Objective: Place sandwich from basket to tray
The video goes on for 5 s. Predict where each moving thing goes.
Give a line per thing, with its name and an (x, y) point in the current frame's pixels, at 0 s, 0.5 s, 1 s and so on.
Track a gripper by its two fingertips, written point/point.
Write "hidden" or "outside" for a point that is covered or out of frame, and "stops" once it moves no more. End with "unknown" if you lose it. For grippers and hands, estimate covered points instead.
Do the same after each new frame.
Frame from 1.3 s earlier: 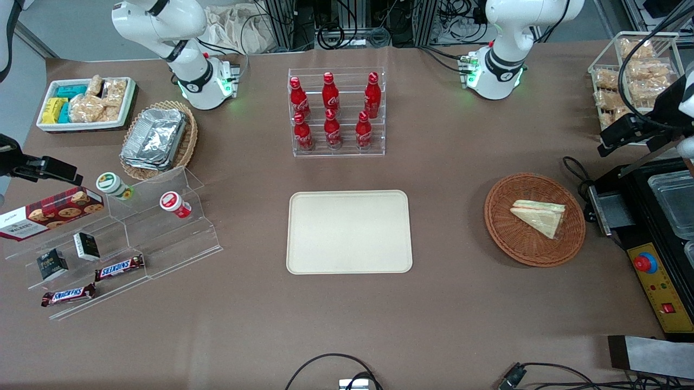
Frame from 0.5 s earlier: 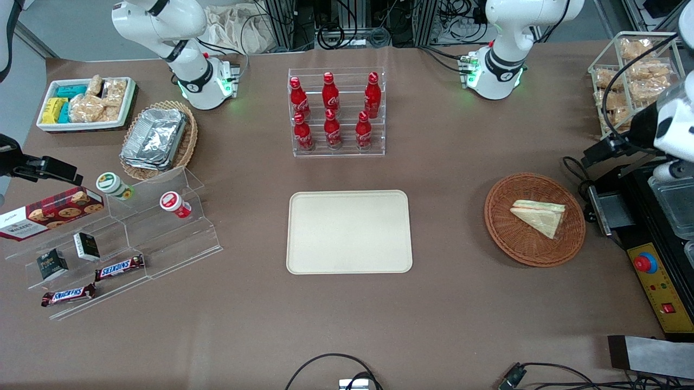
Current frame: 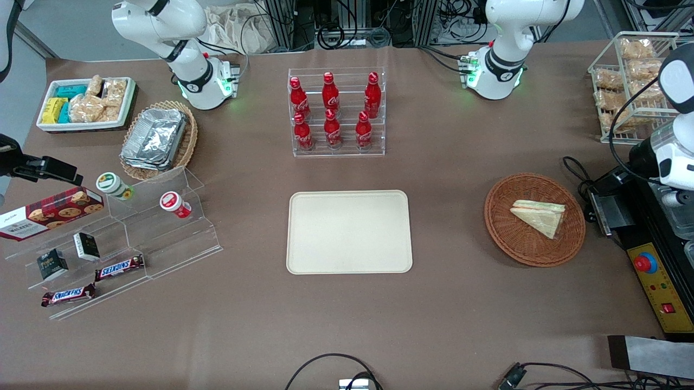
gripper: (592, 191)/(619, 173) (578, 206)/(594, 184) (571, 221)/(582, 197) (563, 234)/(571, 209) (551, 241)/(558, 215) (552, 241)/(558, 215) (553, 236)/(561, 210) (563, 233)/(572, 205) (560, 230)/(569, 203) (554, 229)/(562, 203) (550, 230)/(557, 204)

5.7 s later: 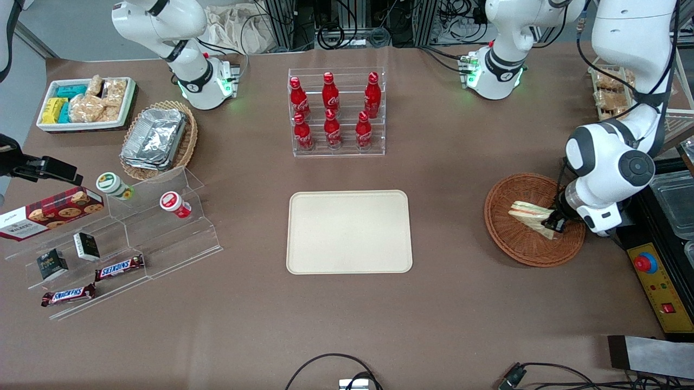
wrapped triangular sandwich: (536, 218) (535, 218) (525, 219) (514, 219) (490, 220) (445, 221) (400, 221) (386, 223) stops
gripper: (544, 224)/(548, 213) (546, 222)/(548, 216) (555, 221)/(557, 217) (549, 225)/(552, 220) (488, 215)/(492, 212) (436, 205)/(442, 204) (396, 212)/(401, 212) (384, 219)/(389, 219) stops

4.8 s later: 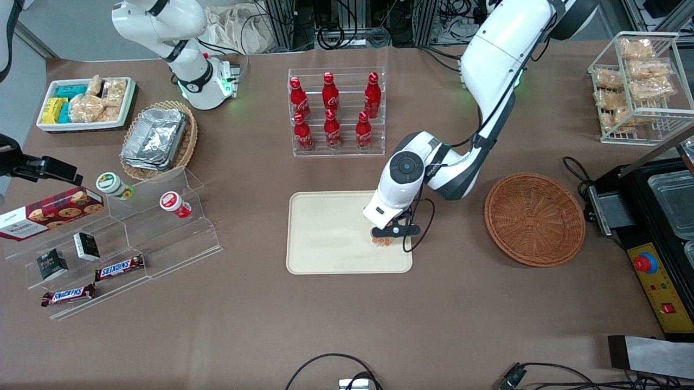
gripper: (381, 222)/(387, 222) (377, 223)/(392, 222) (370, 226)/(396, 225) (373, 232)/(403, 230) (400, 245)/(433, 239) (446, 259)/(479, 247) (471, 253)/(505, 239) (535, 241)/(573, 230) (571, 220)/(614, 213) (596, 183)/(643, 179) (603, 149)/(651, 146)

